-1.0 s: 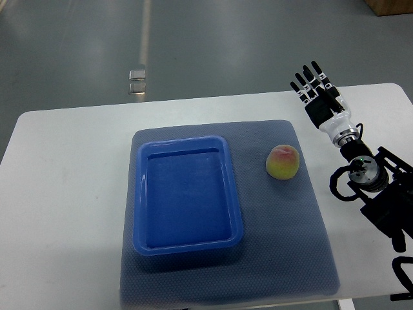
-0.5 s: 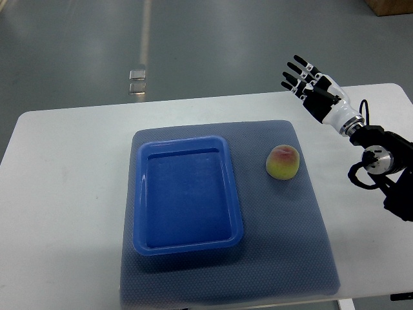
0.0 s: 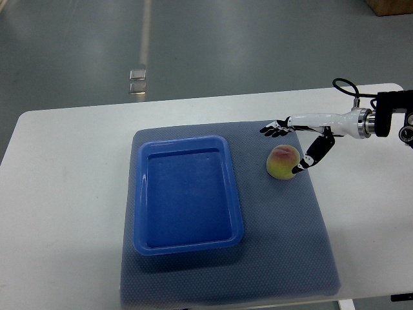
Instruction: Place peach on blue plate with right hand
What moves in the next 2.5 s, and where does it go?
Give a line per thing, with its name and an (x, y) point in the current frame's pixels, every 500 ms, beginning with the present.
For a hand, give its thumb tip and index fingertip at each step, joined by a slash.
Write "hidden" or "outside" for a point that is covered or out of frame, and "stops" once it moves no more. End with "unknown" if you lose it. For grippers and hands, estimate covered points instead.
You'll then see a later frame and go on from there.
yellow-red peach: (283, 162) (283, 162) (264, 155) (210, 152) (187, 174) (189, 177)
five-fingered robot hand: (294, 171)/(261, 131) (292, 176)/(267, 138) (268, 171)/(249, 143) (217, 168)/(194, 139) (195, 187)/(172, 157) (205, 176)/(177, 135)

